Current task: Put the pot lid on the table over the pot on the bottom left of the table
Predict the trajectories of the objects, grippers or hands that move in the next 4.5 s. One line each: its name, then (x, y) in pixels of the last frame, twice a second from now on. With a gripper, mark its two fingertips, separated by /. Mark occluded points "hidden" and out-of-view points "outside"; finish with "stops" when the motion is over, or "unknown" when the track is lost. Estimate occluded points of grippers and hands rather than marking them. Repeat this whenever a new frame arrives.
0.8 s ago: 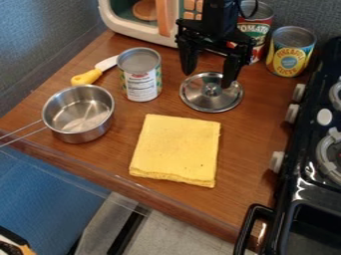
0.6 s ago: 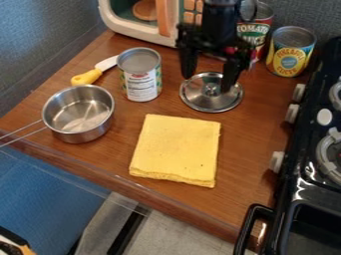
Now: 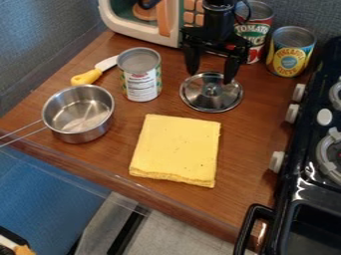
round steel pot lid: (212, 92) (211, 92) (210, 92) (212, 91) (226, 49) (157, 59) (105, 78) (81, 97) (77, 109) (77, 108)
black robot gripper: (192, 75)/(227, 84) (193, 83)/(224, 91) (202, 90)/(218, 93) (207, 91)/(218, 93) (219, 50)/(232, 52) (150, 58)/(163, 59) (95, 76)/(109, 78) (71, 95)/(85, 98) (70, 108)/(83, 110) (70, 108)/(83, 110)

